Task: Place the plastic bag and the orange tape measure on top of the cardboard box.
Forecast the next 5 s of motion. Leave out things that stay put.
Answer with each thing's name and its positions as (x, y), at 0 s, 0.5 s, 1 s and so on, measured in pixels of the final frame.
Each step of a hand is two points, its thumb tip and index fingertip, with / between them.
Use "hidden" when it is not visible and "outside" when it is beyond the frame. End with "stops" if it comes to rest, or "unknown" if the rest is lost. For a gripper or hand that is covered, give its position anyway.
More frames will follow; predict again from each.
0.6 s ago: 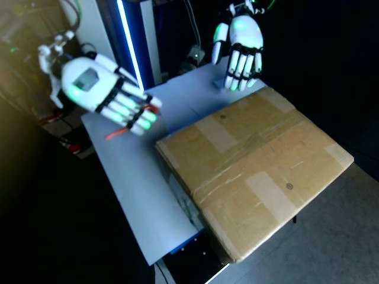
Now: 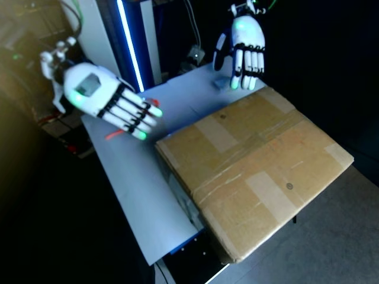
orange tape measure: (146, 109) (146, 109) (146, 109) (148, 114) (148, 117) (139, 106) (137, 97) (160, 99) (182, 101) (201, 116) (220, 132)
small plastic bag: (226, 85) (226, 85) (226, 85) (227, 86) (235, 88) (233, 76) (253, 53) (264, 51) (275, 50) (276, 77) (278, 105)
left robot hand: (136, 92)/(160, 114) (141, 96)/(168, 118) (146, 99)/(176, 122) (150, 106)/(173, 130) (152, 108)/(166, 126) (144, 97)/(158, 114) (146, 86)/(162, 104) (170, 85)/(187, 104) (194, 84)/(212, 104) (212, 99)/(229, 117) (230, 114)/(245, 131)
right robot hand: (217, 69)/(234, 88) (214, 74)/(232, 95) (211, 79)/(231, 102) (210, 80)/(228, 104) (227, 84)/(235, 99) (227, 73)/(232, 85) (243, 52)/(248, 64) (253, 52)/(259, 66) (262, 51)/(271, 67) (265, 75)/(270, 95) (268, 99)/(269, 123)

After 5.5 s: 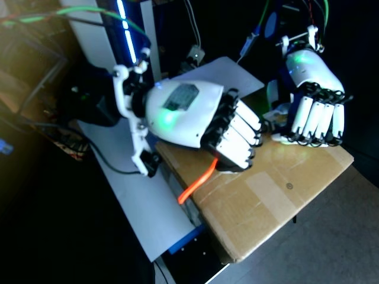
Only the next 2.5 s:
orange tape measure: (229, 138) (225, 131) (222, 127) (219, 122) (216, 118) (216, 118)
small plastic bag: (283, 119) (287, 137) (290, 148) stops
left robot hand: (237, 121)/(252, 137) (246, 106)/(281, 136) (235, 83)/(271, 114) (206, 53)/(236, 76) (184, 30)/(208, 45) outside
right robot hand: (273, 110)/(274, 137) (267, 105)/(292, 157) (268, 88)/(304, 119) (275, 61)/(316, 53) (281, 40)/(326, 0) outside

